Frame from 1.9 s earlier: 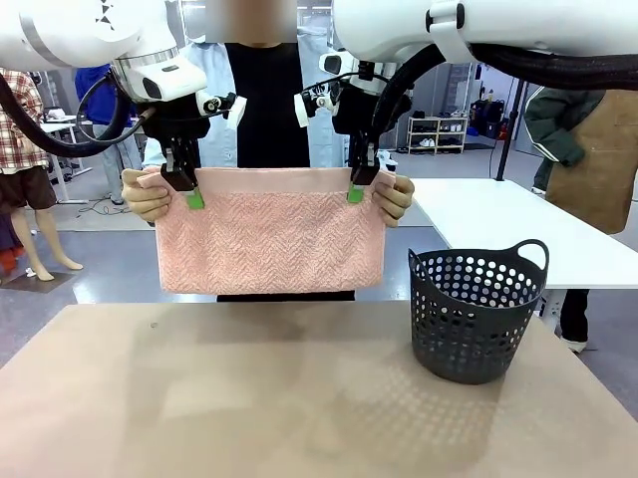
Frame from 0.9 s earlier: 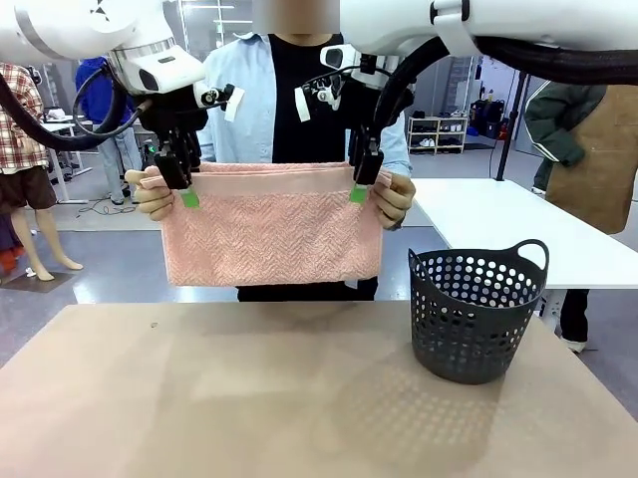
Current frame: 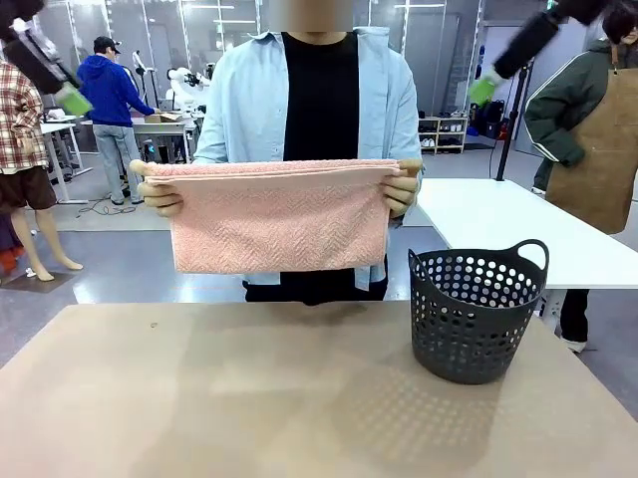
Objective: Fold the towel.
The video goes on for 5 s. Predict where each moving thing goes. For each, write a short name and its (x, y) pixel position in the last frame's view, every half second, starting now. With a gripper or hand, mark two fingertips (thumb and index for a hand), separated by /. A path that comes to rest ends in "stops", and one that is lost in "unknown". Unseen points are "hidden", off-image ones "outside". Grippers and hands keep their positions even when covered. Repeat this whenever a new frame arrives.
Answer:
pink towel: (278, 214) (279, 217) (277, 229) (275, 241) (268, 288) (261, 354) (269, 350) (288, 349) (304, 349) (293, 378) (291, 381)
human hand on the left: (151, 170)/(175, 188) (152, 174)/(176, 192) (152, 193)/(177, 209) (156, 214)/(182, 227) (168, 268)/(170, 281) (188, 330)/(162, 339) (229, 307)/(211, 311) (293, 288)/(280, 305) (340, 304)/(333, 335) (283, 289)/(292, 297) (203, 298)/(196, 310)
human hand on the right: (399, 164)/(382, 179) (400, 169)/(383, 184) (393, 193)/(376, 205) (383, 213)/(369, 224) (365, 263)/(367, 281) (341, 328)/(363, 346) (332, 326)/(352, 332) (331, 325)/(347, 336) (341, 318)/(348, 335) (328, 353)/(344, 363) (372, 310)/(376, 320)
robot's left gripper: (90, 112)/(84, 89) (7, 147)/outside (3, 152)/outside (3, 152)/outside (3, 152)/outside (3, 152)/outside (3, 152)/outside (3, 152)/outside (3, 152)/outside (3, 152)/outside (29, 167)/(5, 151)
robot's right gripper: (477, 90)/(468, 99) (532, 143)/(511, 153) (534, 149)/(513, 161) stops

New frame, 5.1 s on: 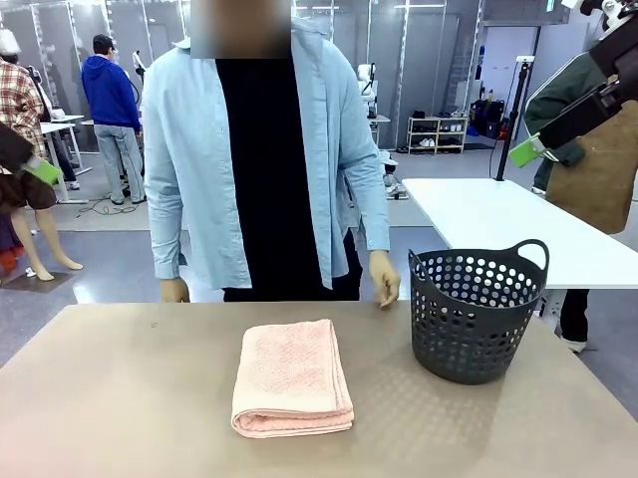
black perforated basket: (474, 314) (474, 314) (461, 296) (464, 263) (511, 188) (497, 191) stops
human hand on the left: (186, 302)/(176, 315) (225, 306)/(219, 317) (266, 303)/(259, 314) (314, 300)/(306, 311) (387, 291)/(375, 303) (419, 277)/(403, 285) (411, 280)/(393, 289) (401, 282)/(381, 291) (388, 282)/(368, 290) (372, 281)/(354, 289) (339, 280)/(326, 289)
human hand on the right: (384, 298)/(384, 308) (372, 277)/(374, 284) (412, 259)/(420, 263) (450, 231)/(460, 234) (469, 173)/(470, 183) (471, 171)/(472, 182) (442, 197)/(449, 202) (424, 214)/(436, 215) (421, 222)/(432, 221) (406, 245)/(414, 248) (409, 263)/(413, 269)
robot's left gripper: (49, 178)/(21, 167) (156, 246)/(120, 252) (204, 295)/(169, 309) (205, 295)/(171, 309) (214, 302)/(181, 318) (238, 321)/(209, 342) (255, 345)/(229, 368) (266, 355)/(241, 377) (273, 357)/(256, 374) (268, 363)/(263, 369) (268, 363)/(263, 368)

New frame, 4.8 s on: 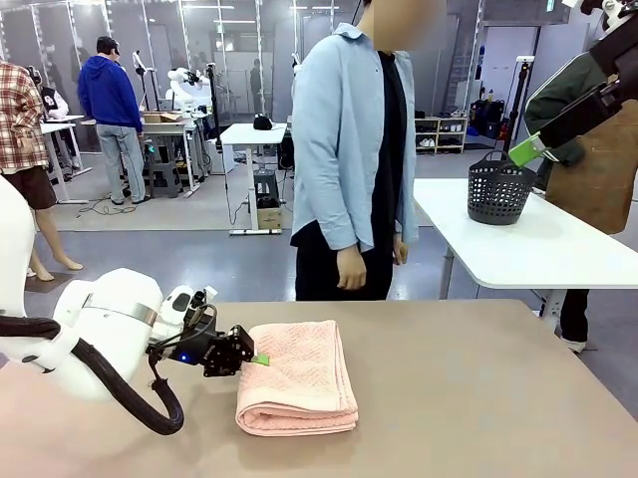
pink towel: (296, 379) (296, 379) (270, 384) (171, 379) (88, 384) (74, 389) (73, 391) stops
human hand on the left: (363, 281)/(346, 289) (303, 279)/(297, 289) (230, 267)/(228, 276) (213, 264)/(211, 276) (250, 276)/(249, 288) (269, 283)/(267, 295) (263, 283)/(261, 294) (251, 281)/(249, 294) stops
human hand on the right: (398, 259)/(403, 264) (426, 269)/(428, 276) (321, 276)/(326, 282) (314, 277)/(319, 284) (344, 283)/(348, 291) (371, 287)/(375, 295) (366, 289)/(370, 297) (353, 288)/(357, 295) stops
robot's left gripper: (268, 363)/(264, 367) (268, 363)/(263, 368) (243, 364)/(239, 368) (148, 353)/(144, 357) (54, 361)/(50, 365) (45, 366)/(35, 377) (44, 359)/(29, 375) (37, 357)/(14, 376) stops

